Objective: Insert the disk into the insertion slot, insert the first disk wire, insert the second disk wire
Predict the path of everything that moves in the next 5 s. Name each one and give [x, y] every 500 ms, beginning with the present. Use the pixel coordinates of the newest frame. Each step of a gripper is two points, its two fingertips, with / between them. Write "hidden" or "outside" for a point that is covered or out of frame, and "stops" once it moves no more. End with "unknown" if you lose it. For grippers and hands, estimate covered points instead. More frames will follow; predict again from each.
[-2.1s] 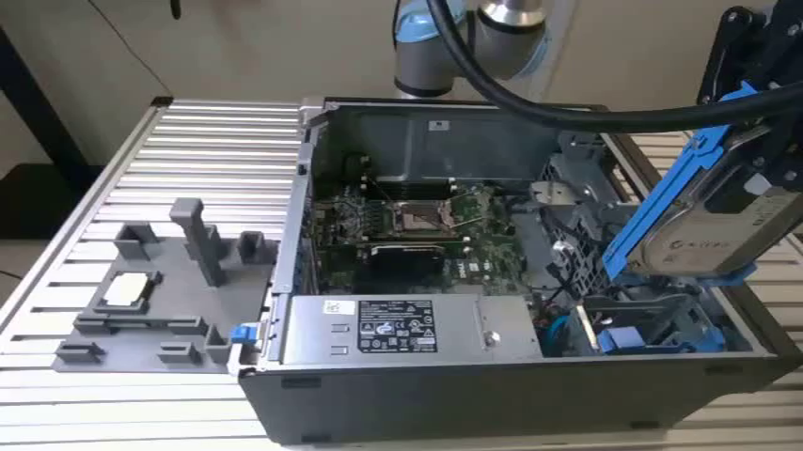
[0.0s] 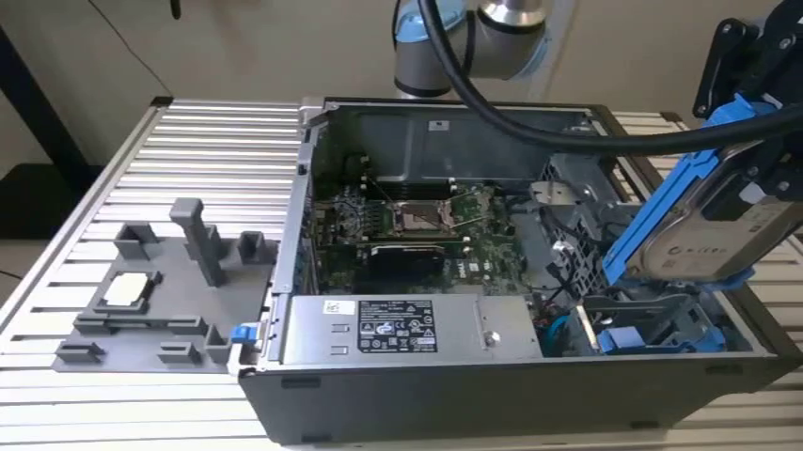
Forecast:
hard disk in blue caddy: [734, 204] [732, 210] [729, 215] [726, 220] [722, 226] [718, 231] [715, 236] [712, 240] [709, 244] [706, 248] [703, 253]
gripper: [696, 192]/[716, 215] [694, 196]/[714, 219] [691, 201]/[710, 224] [688, 205]/[707, 229] [684, 210]/[703, 234] [681, 215]/[699, 238] [678, 219]/[695, 243] [674, 224]/[691, 247] [672, 228]/[689, 251] [671, 232]/[687, 255] [669, 236]/[685, 259]

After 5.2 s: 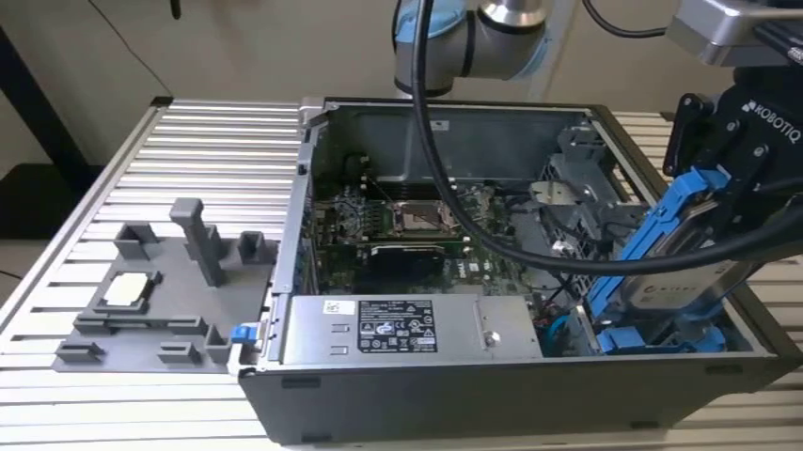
hard disk in blue caddy: [701, 256] [699, 262] [696, 267] [691, 272] [687, 278] [682, 285] [676, 293] [670, 300] [664, 307] [658, 312] [653, 318]
gripper: [668, 238]/[684, 261] [665, 242]/[681, 265] [663, 246]/[679, 269] [661, 251]/[677, 274] [660, 255]/[675, 278] [655, 262]/[670, 285] [650, 269]/[664, 291] [645, 275]/[659, 297] [641, 280]/[654, 303] stops

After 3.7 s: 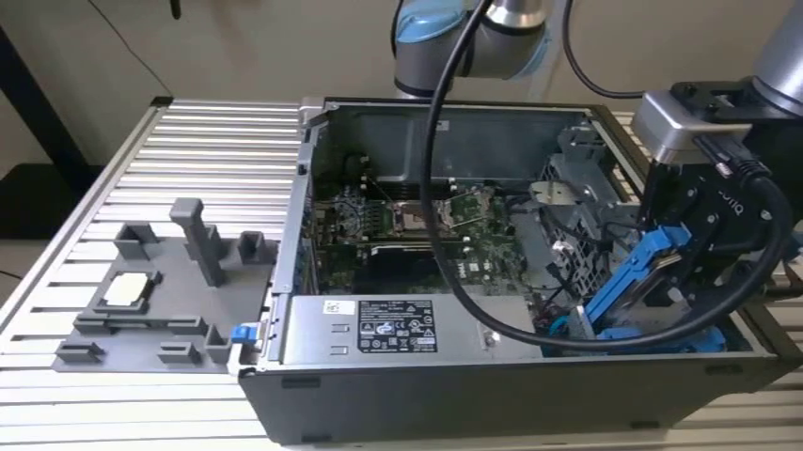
hard disk in blue caddy: [668, 303] [662, 309] [656, 315] [651, 320] [645, 326] [640, 333] [635, 340] [631, 347] stops
gripper: [643, 277]/[656, 300] [639, 282]/[652, 305] [639, 283]/[651, 306] [637, 279]/[654, 309] [637, 279]/[654, 309] [636, 278]/[655, 310] [640, 269]/[663, 307] [652, 253]/[678, 291] [659, 244]/[685, 283] [672, 241]/[699, 280] [686, 239]/[715, 278]

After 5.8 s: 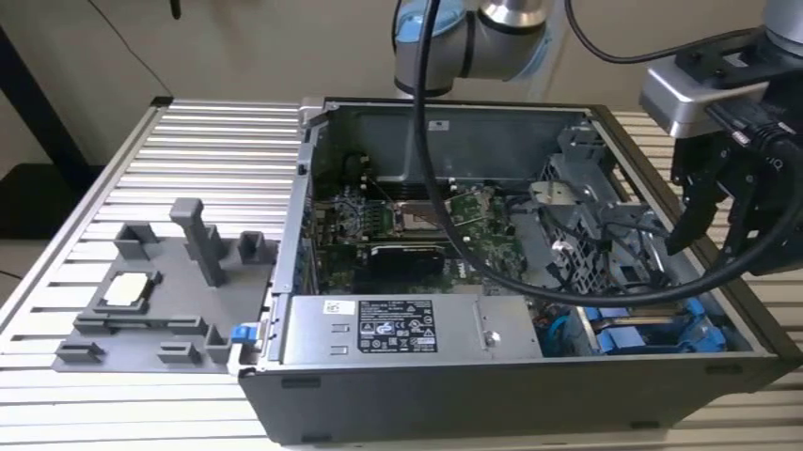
gripper: [686, 238]/[716, 275] [679, 232]/[709, 267] [673, 227]/[702, 261] [669, 225]/[697, 259] [668, 226]/[696, 259] [668, 226]/[697, 259] [669, 226]/[696, 257] [672, 229]/[694, 254] stops

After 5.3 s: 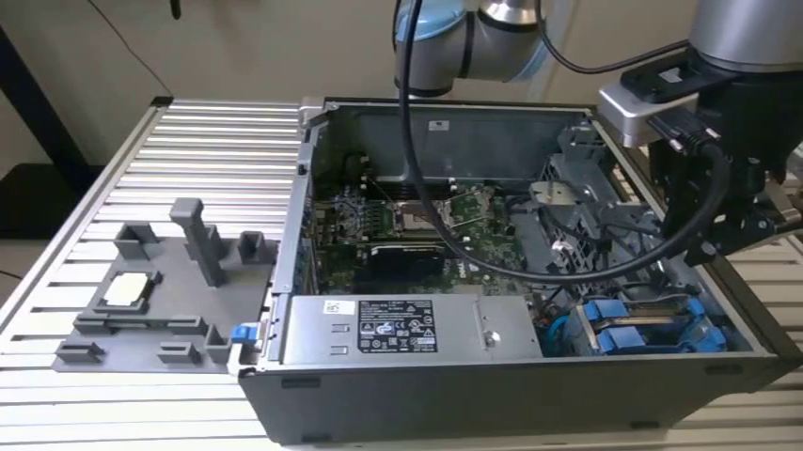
gripper: [672, 234]/[695, 259] [676, 228]/[699, 253] [667, 229]/[690, 254] [663, 230]/[686, 254] [663, 227]/[686, 251] [662, 228]/[685, 252] [663, 230]/[687, 254] [665, 230]/[688, 254] [666, 231]/[688, 254] [673, 239]/[680, 246] [673, 239]/[680, 246]

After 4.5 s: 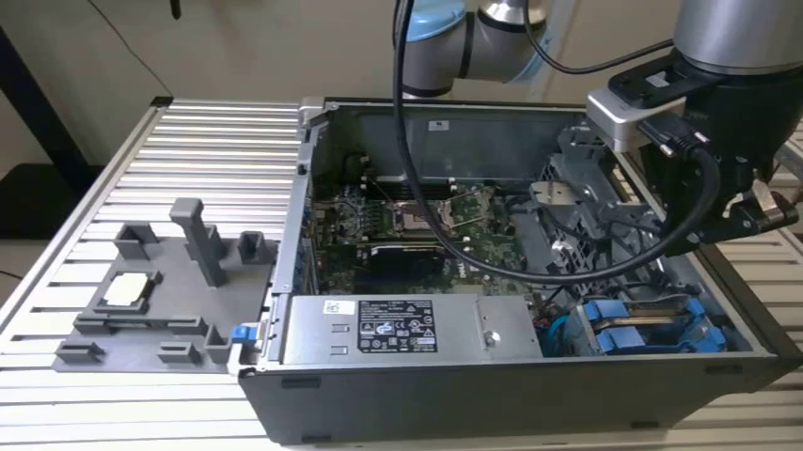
gripper: [673, 239]/[680, 246] [673, 239]/[680, 246] [674, 239]/[681, 246] [681, 241]/[688, 249] [682, 245]/[689, 252] [680, 246]/[687, 254] [672, 249]/[679, 256] [669, 251]/[676, 259] stops

